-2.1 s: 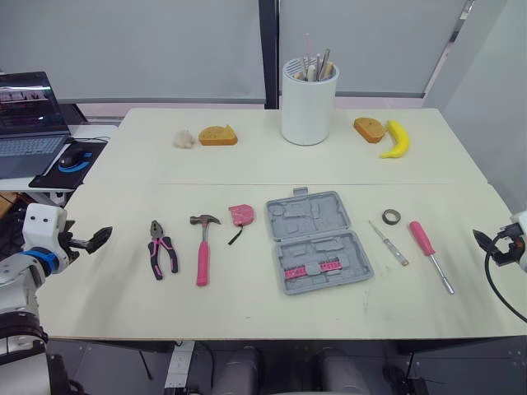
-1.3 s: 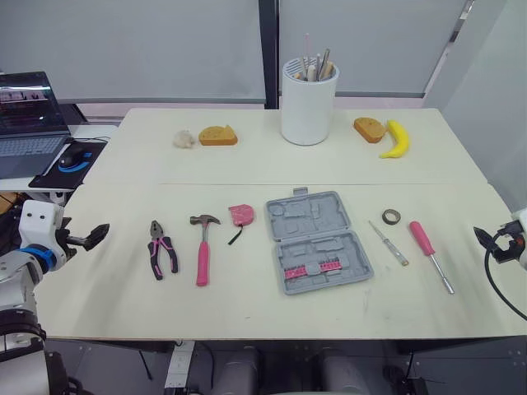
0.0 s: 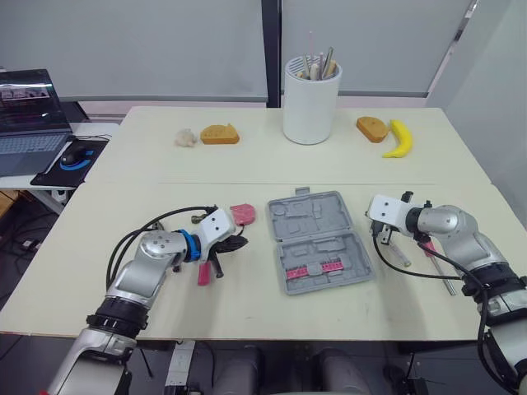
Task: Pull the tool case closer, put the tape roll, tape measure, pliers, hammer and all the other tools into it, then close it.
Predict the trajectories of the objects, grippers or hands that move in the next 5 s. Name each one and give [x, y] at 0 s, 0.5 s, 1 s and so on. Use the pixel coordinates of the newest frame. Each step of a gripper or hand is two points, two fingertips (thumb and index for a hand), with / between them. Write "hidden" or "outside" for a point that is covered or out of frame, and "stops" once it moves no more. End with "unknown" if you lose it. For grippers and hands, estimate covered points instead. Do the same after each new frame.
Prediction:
grey tool case: [318, 242] [318, 242] [315, 248] [312, 259] [314, 274] [313, 289] [312, 299] [314, 304] stops
left gripper: [247, 239]/[248, 242] [268, 244]/[270, 246] [274, 242]/[275, 244] [272, 249]/[273, 252] [272, 265]/[273, 268] [270, 279]/[271, 282] [269, 288]/[270, 290] [265, 292]/[266, 294] [248, 280]/[250, 284] [200, 265]/[209, 271] [143, 249]/[163, 257]
right gripper: [368, 212]/[366, 215] [361, 231]/[359, 235] [349, 236]/[348, 238] [348, 251]/[347, 254] [350, 266]/[349, 268] [350, 280]/[349, 283] [351, 290]/[351, 292] [355, 292]/[355, 294] [378, 285]/[377, 288] [419, 272]/[410, 280] [464, 257]/[446, 272]

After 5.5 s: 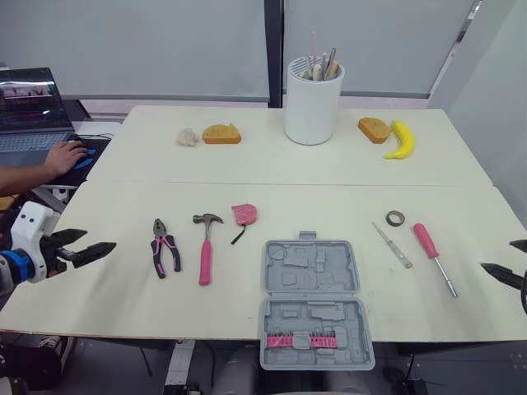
black tape roll: [392, 216] [392, 216] [392, 216] [392, 216] [393, 217] [376, 221] [334, 231] [291, 241] [276, 249] stops
left gripper: [87, 232]/[116, 244] [118, 202]/[145, 217] [246, 184]/[263, 213] [314, 203]/[328, 240] [326, 204]/[340, 241] [314, 209]/[329, 245] [279, 223]/[292, 257] [244, 237]/[254, 270] [241, 240]/[252, 274] stops
right gripper: [509, 243]/[481, 264] [487, 223]/[461, 249] [433, 206]/[416, 232] [409, 210]/[396, 222] [398, 212]/[387, 218] [377, 219]/[370, 224] [335, 230]/[327, 235] [292, 240]/[285, 246] [278, 250]/[272, 255] stops
human hand: [63, 146]/[75, 141] [65, 144]/[77, 140] [63, 146]/[75, 141] [58, 147]/[71, 143] [43, 182]/[53, 183] [21, 235]/[28, 244] outside outside outside outside outside

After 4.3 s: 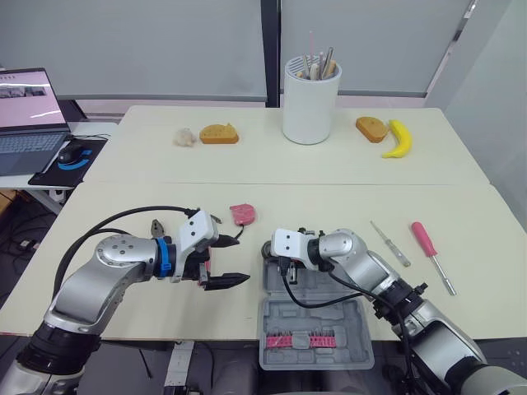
left gripper: [240, 242]/[250, 276] [241, 242]/[251, 276] [242, 241]/[252, 275] [242, 240]/[252, 275] [242, 239]/[252, 274] [220, 235]/[232, 268] [161, 228]/[180, 256] [103, 221]/[128, 244] [83, 226]/[110, 244] [99, 232]/[126, 249] [187, 244]/[212, 265]
right gripper: [274, 251]/[268, 257] [276, 251]/[269, 257] [277, 250]/[271, 256] [278, 249]/[271, 255] [277, 249]/[271, 254] [303, 242]/[296, 251] [370, 228]/[358, 247] [437, 213]/[421, 244] [466, 220]/[446, 246] [444, 213]/[426, 238] [343, 190]/[332, 225]

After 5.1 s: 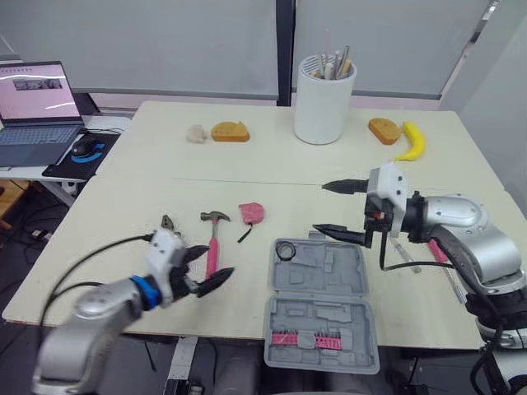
pink tape measure: [251, 213] [251, 213] [251, 213] [252, 213] [253, 220] [250, 241] [246, 269] [242, 288] [240, 292] stops
left gripper: [210, 248]/[235, 268] [222, 224]/[256, 230] [233, 228]/[263, 234] [238, 226]/[253, 228] [248, 235]/[252, 236] [249, 260]/[252, 263] [239, 292]/[241, 295] [233, 312]/[235, 316] [228, 316]/[232, 325] [217, 299]/[223, 332] [223, 252]/[228, 290]
right gripper: [322, 187]/[312, 225] [319, 188]/[310, 227] [326, 187]/[315, 225] [328, 186]/[317, 224] [327, 190]/[316, 228] [322, 202]/[314, 242] [317, 219]/[312, 261] [315, 225]/[311, 269] stops

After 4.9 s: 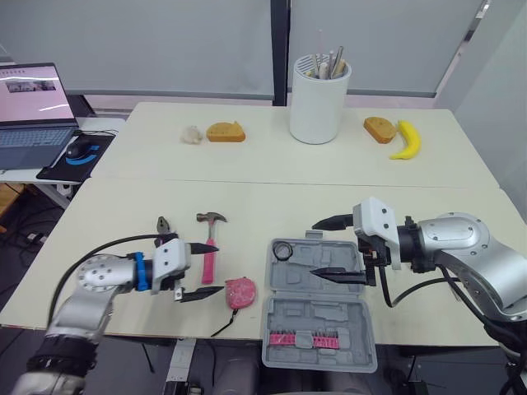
pink tape measure: [240, 292] [240, 292] [240, 292] [240, 292] [240, 280] [271, 259] [306, 257] [321, 257] [351, 264] [387, 284] [400, 300]
left gripper: [220, 249]/[225, 287] [234, 262]/[239, 303] [237, 270]/[242, 307] [238, 276]/[242, 308] [238, 265]/[241, 298] [269, 240]/[270, 278] [305, 237]/[305, 274] [320, 237]/[321, 274] [316, 236]/[317, 282] [313, 249]/[313, 304] [313, 264]/[313, 323]
right gripper: [311, 228]/[309, 272] [317, 229]/[314, 274] [320, 230]/[316, 274] [321, 230]/[317, 274] [330, 225]/[324, 266] [347, 223]/[338, 247] [331, 250]/[324, 256] [325, 261]/[319, 260] [353, 268]/[349, 266] [390, 287]/[386, 285] [403, 302]/[399, 300]

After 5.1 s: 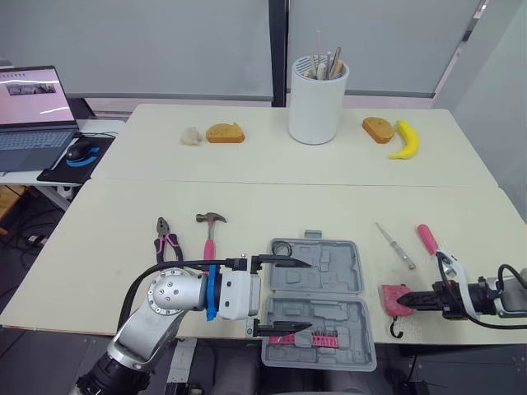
pink tape measure: [398, 300] [403, 300] [403, 300] [402, 298] [401, 297] [401, 291] [392, 270] [356, 261] [349, 259] [343, 257] [343, 257]
left gripper: [312, 266]/[313, 324] [316, 265]/[317, 324] [319, 264]/[319, 323] [318, 266]/[318, 326] [317, 269]/[317, 328] [313, 268]/[314, 326] [296, 255]/[300, 309] [275, 241]/[284, 290] [277, 246]/[285, 297] [279, 250]/[287, 302] [280, 250]/[287, 301]
right gripper: [401, 302]/[396, 300] [429, 307]/[423, 309] [409, 276]/[415, 316] [405, 279]/[409, 315] [400, 281]/[403, 313] [398, 277]/[399, 307] [391, 255]/[390, 284] [356, 247]/[353, 276] [349, 245]/[347, 274] [344, 240]/[343, 273] [348, 230]/[348, 274]

